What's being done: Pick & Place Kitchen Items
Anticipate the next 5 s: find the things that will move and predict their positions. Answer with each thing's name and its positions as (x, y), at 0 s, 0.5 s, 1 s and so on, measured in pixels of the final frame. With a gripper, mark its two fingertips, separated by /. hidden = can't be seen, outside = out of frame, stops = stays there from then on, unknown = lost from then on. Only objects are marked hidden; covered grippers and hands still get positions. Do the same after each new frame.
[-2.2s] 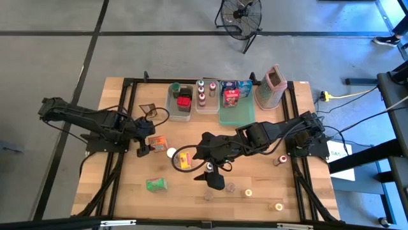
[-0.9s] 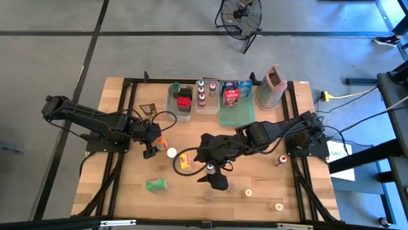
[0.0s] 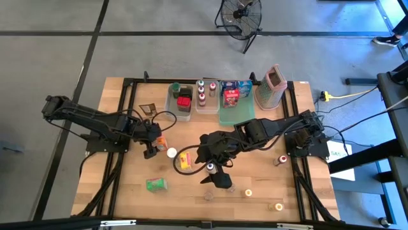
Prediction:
orange box: (159, 144) (159, 144) (159, 144) (159, 144) (158, 143) (158, 144) (158, 144) (156, 143) (160, 136) (171, 125) (181, 129)
robot's left gripper: (156, 136)/(160, 150) (156, 136)/(160, 151) (156, 137)/(159, 150) (152, 140)/(153, 149) (153, 138)/(154, 145) (153, 139)/(154, 144) (153, 139)/(154, 145) (149, 140)/(150, 145) (146, 126)/(148, 133) (161, 119)/(162, 125) (173, 123)/(173, 130)
robot's right gripper: (201, 182)/(196, 163) (202, 184)/(197, 165) (203, 183)/(197, 164) (202, 181)/(196, 162) (202, 180)/(196, 161) (202, 181)/(197, 161) (202, 181)/(197, 162) (203, 181)/(197, 162) (201, 177)/(196, 157) (189, 147)/(192, 126) (186, 140)/(192, 120)

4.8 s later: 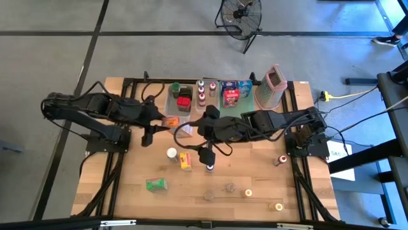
orange box: (178, 127) (182, 129) (183, 128) (183, 127) (187, 126) (193, 126) (208, 123) (241, 116) (274, 108) (274, 105) (262, 104)
robot's left gripper: (170, 121)/(170, 128) (175, 123)/(174, 130) (175, 123)/(174, 130) (175, 123)/(174, 130) (175, 122)/(174, 130) (176, 119)/(176, 130) (170, 117)/(169, 130) (166, 113)/(167, 126) (165, 110)/(167, 123) (166, 109)/(167, 122) (164, 104)/(165, 117)
robot's right gripper: (186, 145)/(190, 125) (185, 135)/(192, 116) (179, 133)/(186, 115) (180, 128)/(185, 116) (180, 127)/(181, 123) (184, 128)/(185, 125) (212, 122)/(214, 119) (263, 108)/(265, 104) (293, 99)/(295, 96) (263, 110)/(264, 108) (249, 108)/(251, 106)

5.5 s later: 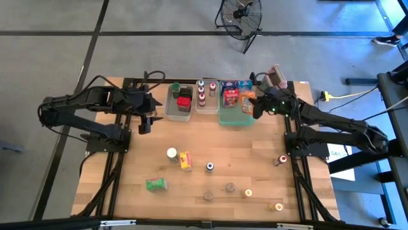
orange box: (249, 103) (243, 100) (242, 101) (239, 105) (234, 107) (230, 108) (229, 107) (229, 107) (229, 107) (232, 108) (234, 109)
robot's right gripper: (249, 99)/(251, 98) (244, 96)/(246, 94) (242, 98)/(244, 97) (239, 100)/(240, 98) (235, 104)/(236, 102) (230, 106)/(231, 104) (229, 104)/(230, 102) (229, 106)/(231, 102) (229, 107)/(232, 102) (231, 108)/(234, 103) (232, 109)/(235, 104)

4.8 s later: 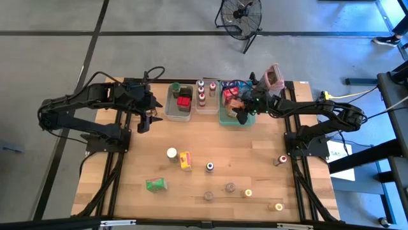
robot's left gripper: (163, 107)/(163, 119) (163, 107)/(162, 119) (163, 107)/(162, 119) (163, 107)/(162, 119) (162, 107)/(162, 119) (162, 106)/(162, 118) (162, 107)/(162, 118) (165, 106)/(166, 117) (166, 114)/(166, 125) (166, 127)/(165, 138) (163, 138)/(160, 150)
robot's right gripper: (232, 109)/(236, 104) (229, 108)/(233, 103) (231, 110)/(234, 105) (230, 109)/(234, 103) (228, 104)/(232, 97) (225, 96)/(229, 87) (226, 114)/(223, 101) (243, 150)/(233, 137) (232, 161)/(229, 147) (219, 170)/(218, 159) (215, 170)/(216, 160)

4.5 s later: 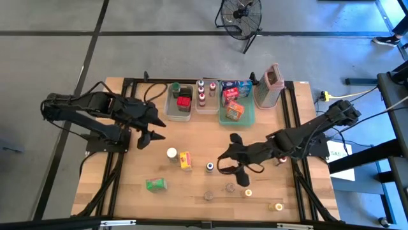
robot's left gripper: (166, 127)/(165, 138) (163, 138)/(160, 150) stops
robot's right gripper: (219, 170)/(218, 159) (215, 170)/(216, 160) (212, 166)/(214, 156) (213, 169)/(215, 160) (211, 169)/(214, 160) (209, 169)/(211, 160) (209, 169)/(211, 160) (208, 172)/(209, 163) (208, 170)/(209, 162) (207, 170)/(208, 165) (203, 151)/(204, 146)

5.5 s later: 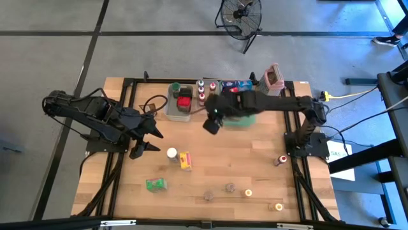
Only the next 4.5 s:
robot's left gripper: (163, 138)/(160, 150) (164, 136)/(164, 146) (167, 125)/(166, 138) (162, 120)/(161, 133) stops
robot's right gripper: (208, 114)/(211, 110) (207, 97)/(210, 93) (208, 90)/(211, 87) (212, 90)/(216, 88) (210, 94)/(214, 92) (211, 94)/(215, 91) (211, 94)/(215, 92) (211, 94)/(215, 92) (210, 95)/(215, 92) (208, 93)/(214, 89)

